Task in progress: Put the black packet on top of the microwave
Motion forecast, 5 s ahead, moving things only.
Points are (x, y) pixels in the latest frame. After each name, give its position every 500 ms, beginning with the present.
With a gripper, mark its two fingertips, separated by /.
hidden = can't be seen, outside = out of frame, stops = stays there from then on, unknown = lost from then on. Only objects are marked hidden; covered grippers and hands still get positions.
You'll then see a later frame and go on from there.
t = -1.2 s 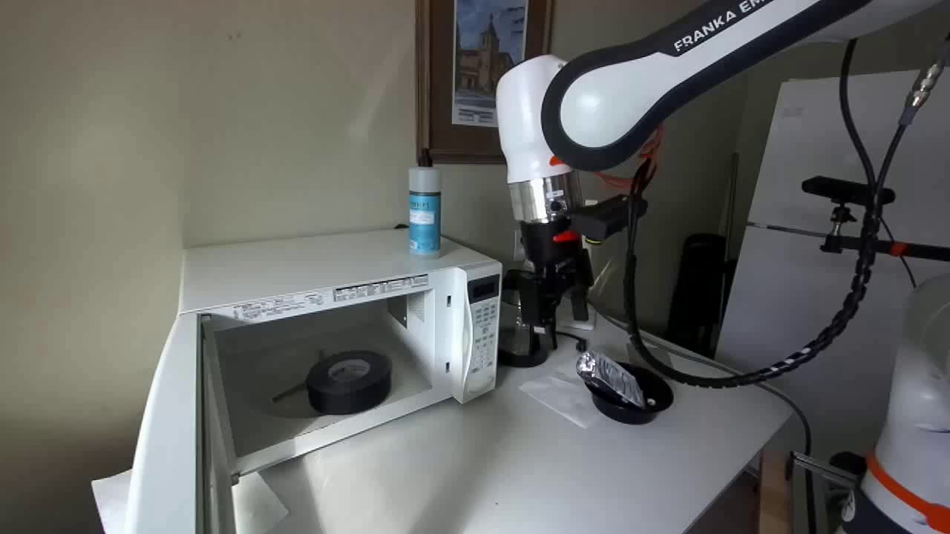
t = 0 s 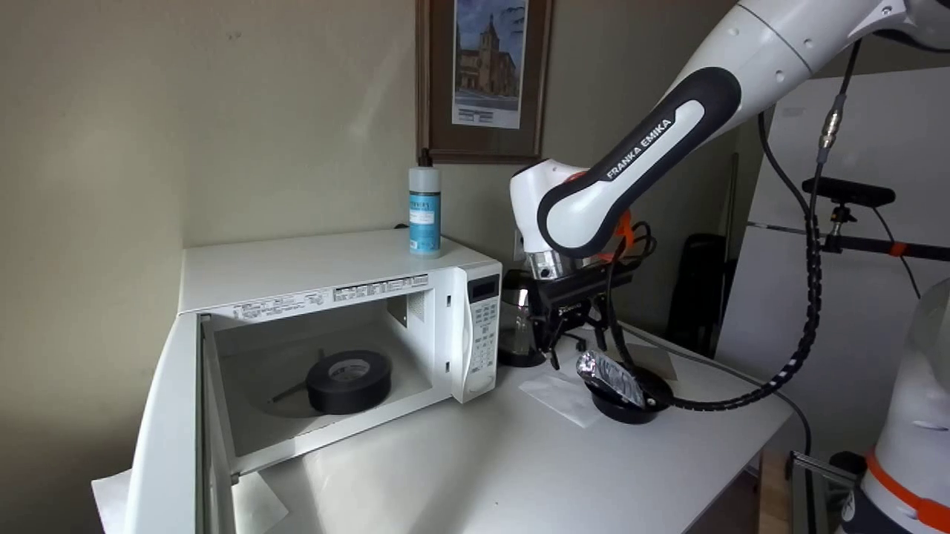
black snack packet: (612, 380) (612, 380) (612, 380) (612, 380) (613, 381) (629, 363) (646, 344) (596, 282) (535, 249) (484, 227) (436, 185)
gripper: (602, 349)/(559, 367) (625, 350)/(584, 365) (618, 357)/(577, 373) (607, 367)/(576, 382) (594, 375)/(585, 379) (610, 366)/(609, 367) (641, 323)/(641, 323) (601, 251)/(600, 251) (568, 231)/(568, 231) (501, 200)/(500, 200) (458, 162)/(457, 163)

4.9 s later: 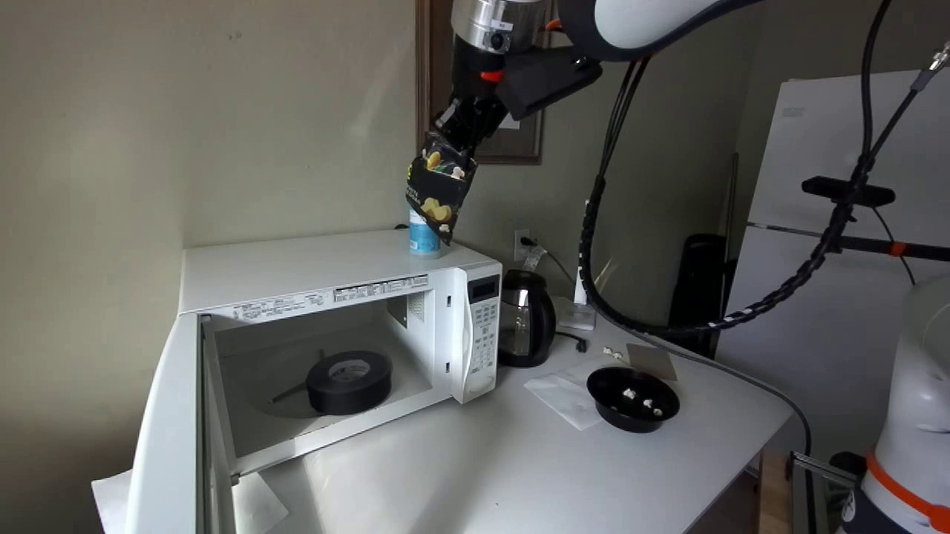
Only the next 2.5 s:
black snack packet: (439, 187) (427, 179) (369, 178) (342, 211) (346, 232) (346, 258)
gripper: (463, 162)/(463, 163) (451, 159)/(450, 159) (394, 157)/(393, 158) (365, 188)/(365, 189) (366, 191)/(366, 207) (359, 185)/(351, 222)

